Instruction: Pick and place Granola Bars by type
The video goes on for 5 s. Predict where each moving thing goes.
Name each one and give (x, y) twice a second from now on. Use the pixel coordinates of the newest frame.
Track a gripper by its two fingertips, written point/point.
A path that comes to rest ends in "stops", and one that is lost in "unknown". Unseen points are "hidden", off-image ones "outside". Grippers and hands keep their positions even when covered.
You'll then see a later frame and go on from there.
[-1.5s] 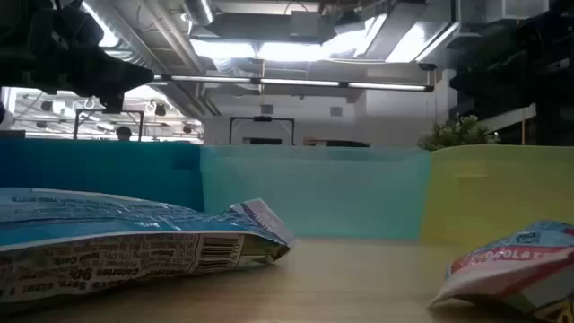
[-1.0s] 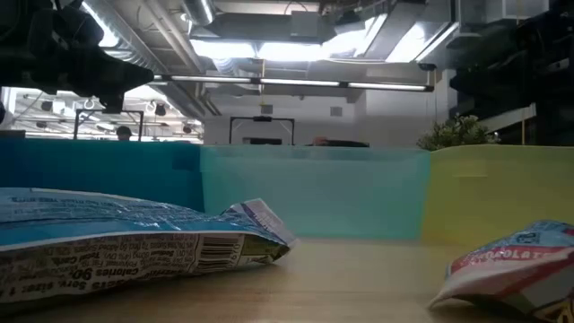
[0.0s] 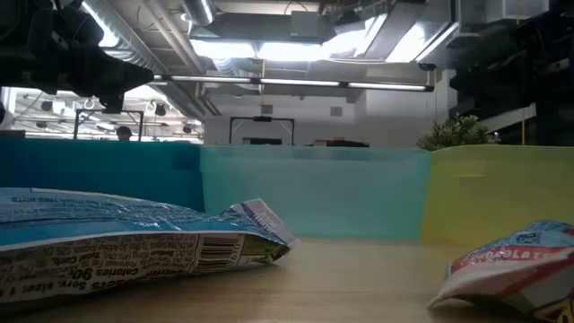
robot's left gripper: (154, 78)/(153, 77) (154, 78)/(153, 77) (154, 78)/(153, 77) (154, 78)/(153, 77) (154, 78)/(153, 77) (154, 78)/(153, 77) (158, 61)/(158, 61) (156, 20)/(156, 19) (193, 21)/(194, 17) (196, 85)/(203, 85) (198, 132)/(192, 138)
robot's right gripper: (456, 76)/(453, 77) (456, 76)/(453, 77) (456, 76)/(453, 77) (456, 76)/(453, 77) (456, 76)/(453, 77) (457, 73)/(454, 75) (457, 54)/(454, 58) (455, 20)/(453, 25) outside/(441, 6) (424, 6)/(427, 20) (424, 8)/(426, 23)

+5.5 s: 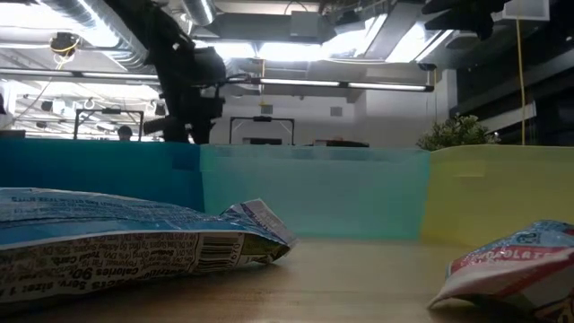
green and orange granola bar: hidden hidden hidden hidden hidden hidden hidden hidden hidden (179, 51) (169, 84)
robot's left gripper: (206, 161)/(192, 167) (200, 190)/(184, 194) (193, 204)/(179, 207) (187, 206)/(182, 207) (211, 160)/(210, 160) (235, 30)/(235, 30) outside outside outside (184, 58)/(184, 57) (172, 96)/(172, 95)

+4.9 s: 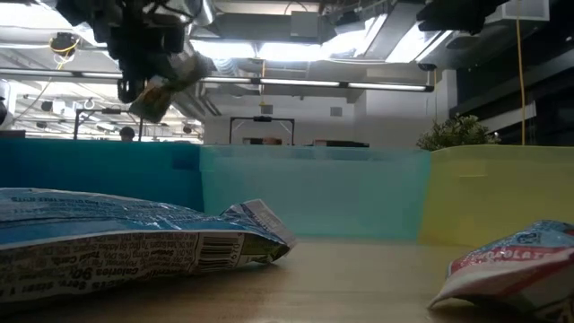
robot's left gripper: (173, 83)/(173, 82) (160, 163)/(160, 163) (153, 187)/(155, 185) (155, 183)/(157, 179) (198, 87)/(199, 78) outside outside outside outside outside outside

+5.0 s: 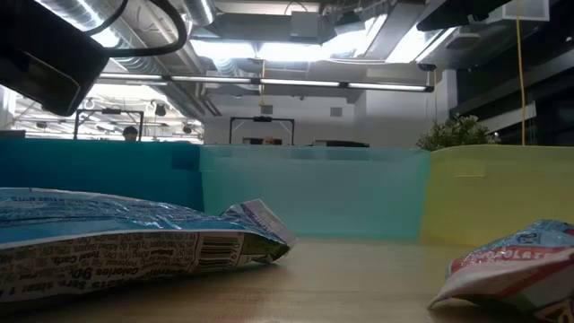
white and orange granola bar: hidden hidden hidden hidden (238, 4) (266, 20) (286, 66) (300, 101) (302, 130) (300, 158) hidden
robot's left gripper: outside outside outside outside outside (285, 11)/(286, 9) (299, 42)/(299, 40) (304, 102)/(304, 100) (296, 141)/(295, 140) (290, 180)/(289, 180) (291, 182)/(290, 182)

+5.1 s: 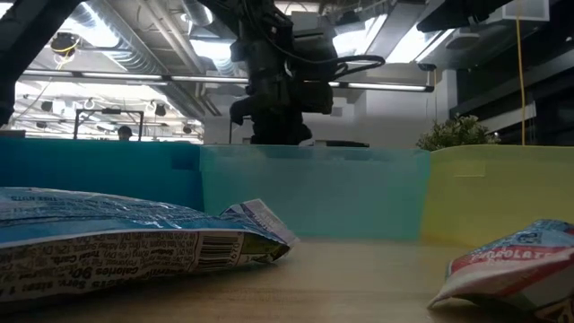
robot's left gripper: (291, 182)/(290, 182) (292, 182)/(289, 182) (296, 182)/(293, 181) (296, 152)/(293, 150) (307, 69)/(306, 67) outside outside outside outside outside (181, 26)/outside
robot's right gripper: (419, 24)/(423, 27) (420, 26)/(423, 28) (420, 26)/(423, 28) (420, 26)/(423, 28) (420, 26)/(423, 28) (419, 25)/(423, 28) (419, 25)/(423, 28) (419, 25)/(423, 27) (421, 29)/(424, 31) (424, 35)/(426, 36) (424, 36)/(427, 37)

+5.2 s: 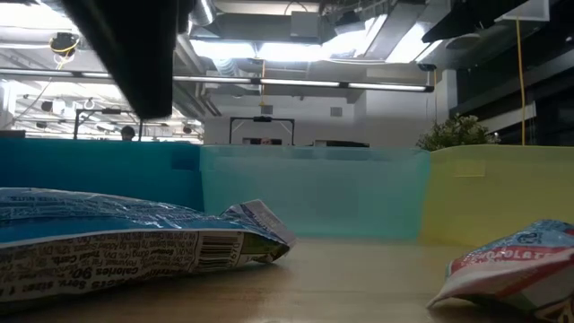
blue-wrapped granola bar: (121, 242) (115, 248) (116, 239) (132, 162) (157, 38) hidden hidden hidden (306, 23) (328, 71) (326, 110)
robot's left gripper: (163, 105)/(160, 43) (106, 241)/(95, 255) (92, 269)/(82, 287) (92, 142)/(89, 136) (143, 53)/(144, 45) outside outside (284, 16)/(284, 14) (288, 33)/(288, 32) (325, 90)/(324, 89) (297, 149)/(296, 148)

